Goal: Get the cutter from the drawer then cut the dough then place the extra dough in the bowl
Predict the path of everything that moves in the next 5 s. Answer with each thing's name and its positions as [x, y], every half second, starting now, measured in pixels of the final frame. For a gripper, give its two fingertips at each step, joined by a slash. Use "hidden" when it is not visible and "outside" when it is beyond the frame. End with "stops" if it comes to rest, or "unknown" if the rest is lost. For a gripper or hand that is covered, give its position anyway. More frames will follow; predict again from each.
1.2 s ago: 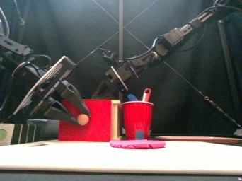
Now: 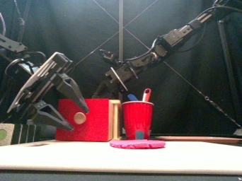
robot's left gripper: [62, 117]/[79, 98] [46, 100]/[58, 77] [56, 74]/[55, 52] [55, 99]/[60, 86] [60, 100]/[65, 86] [54, 100]/[59, 87] [61, 84]/[64, 71] [60, 72]/[60, 63] [53, 70]/[49, 59] stops
robot's right gripper: [98, 100]/[98, 100] [98, 99]/[98, 99] [96, 96]/[97, 96] [96, 96]/[96, 96] [96, 95]/[96, 96] [93, 91]/[93, 91] [92, 87]/[94, 89] [90, 82]/[94, 88] [87, 86]/[92, 91] [90, 92]/[94, 96] [91, 100]/[94, 102]

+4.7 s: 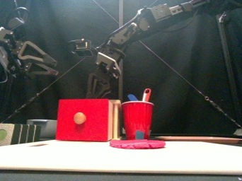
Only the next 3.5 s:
round metal cutter with handle: hidden hidden hidden [87, 112] [84, 102] [85, 97] [89, 74] [133, 79]
robot's left gripper: [52, 70]/[49, 58] [52, 70]/[49, 59] [51, 72]/[48, 61] [51, 74]/[48, 63] [50, 76]/[48, 65] [49, 77]/[47, 67] [48, 79]/[47, 68] [48, 81]/[47, 70]
robot's right gripper: [92, 96]/[95, 99] [91, 101]/[94, 103] [92, 103]/[94, 105] [88, 93]/[91, 95] [84, 83]/[87, 85] [84, 78]/[88, 81] [90, 57]/[93, 61] [126, 55]/[127, 61]

